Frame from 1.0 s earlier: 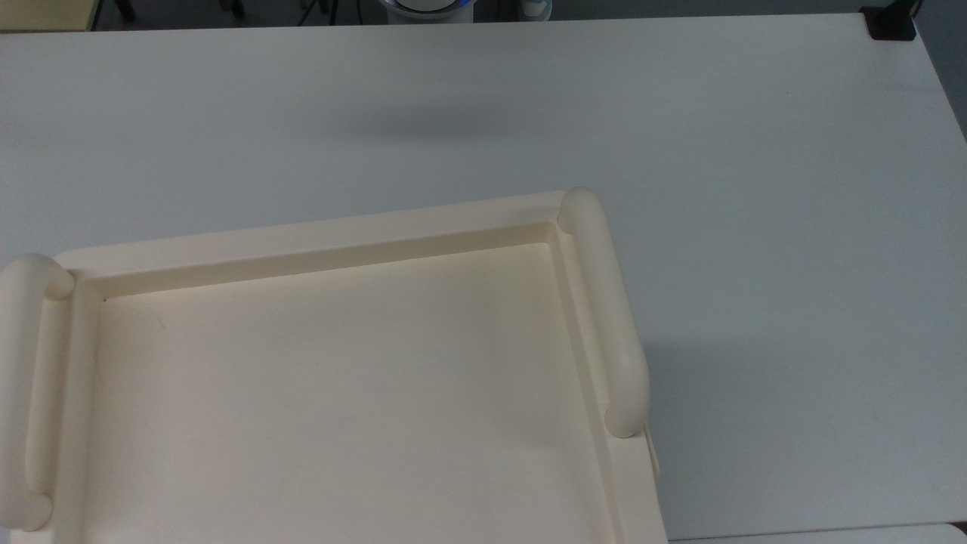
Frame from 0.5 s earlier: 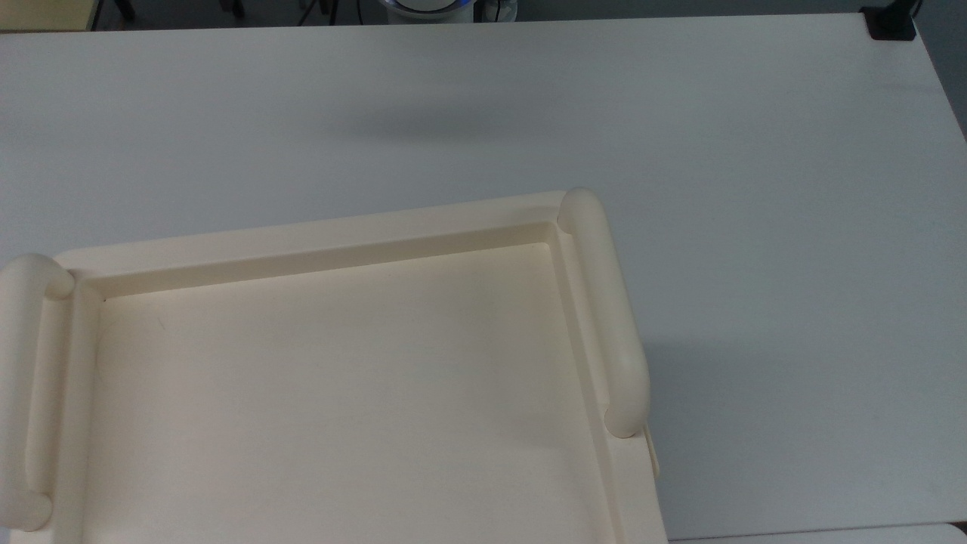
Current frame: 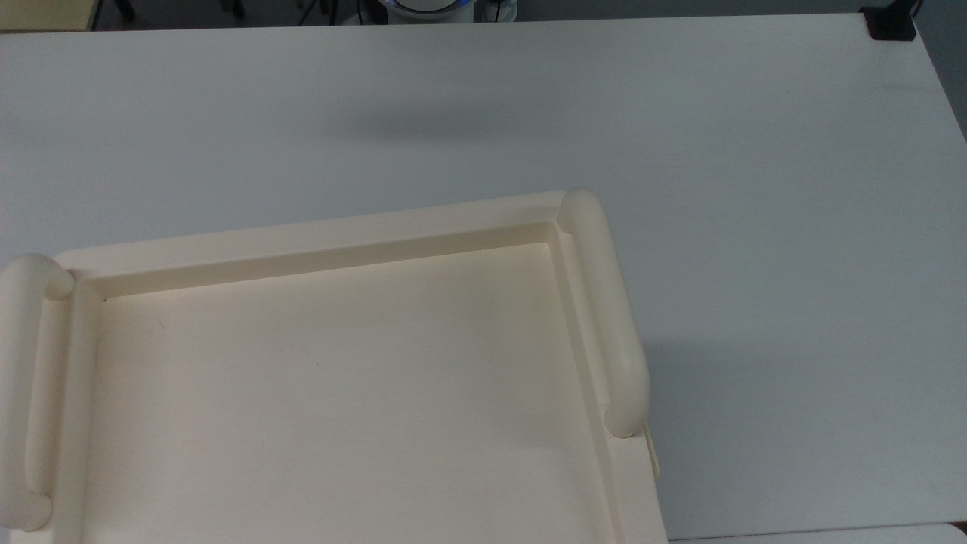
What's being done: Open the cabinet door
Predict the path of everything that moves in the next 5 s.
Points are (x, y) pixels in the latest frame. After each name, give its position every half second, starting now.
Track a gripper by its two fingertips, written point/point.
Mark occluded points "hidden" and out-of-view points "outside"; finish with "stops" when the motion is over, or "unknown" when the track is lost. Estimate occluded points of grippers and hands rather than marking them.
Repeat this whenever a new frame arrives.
gripper: (236, 7)/(326, 9) (236, 8)/(326, 10) (243, 30)/(333, 15) (274, 80)/(371, 61) (338, 150)/(426, 132) (405, 192)/(478, 174) (442, 227)/(515, 210) (465, 254)/(528, 238) (486, 254)/(507, 249) (489, 254)/(505, 250) (485, 245)/(502, 242)

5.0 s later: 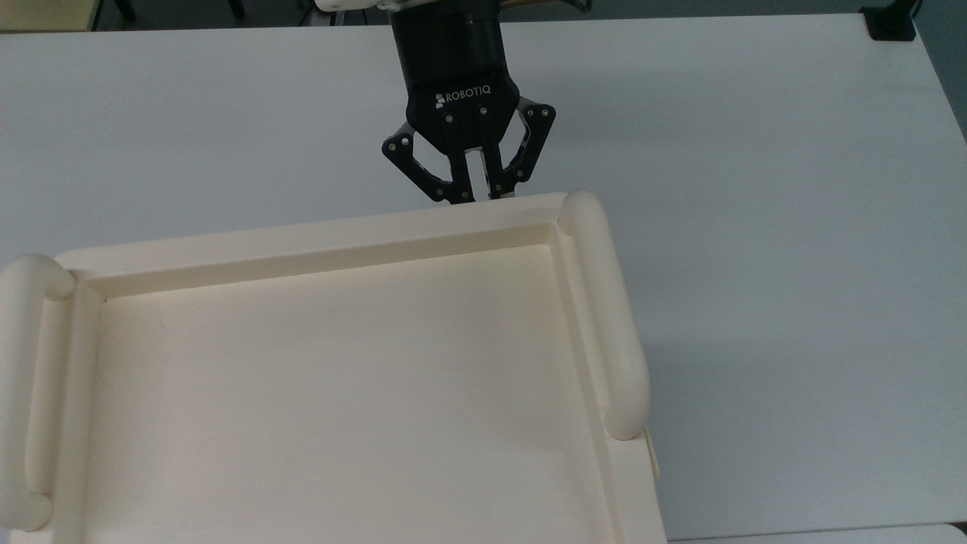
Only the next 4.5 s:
cream cabinet door: hidden hidden (316, 254) (251, 238) (187, 221) (124, 225) (94, 234) (82, 240) (88, 236) (89, 236)
cream plastic cabinet: (341, 422) (341, 422) (336, 425) (310, 440) stops
gripper: (486, 248)/(503, 244) (475, 214)/(491, 210) (441, 164)/(457, 160) (329, 135)/(345, 130) (154, 102)/(219, 91) (32, 41)/(119, 37) outside outside (305, 7)/(396, 10) (294, 16)/(384, 17)

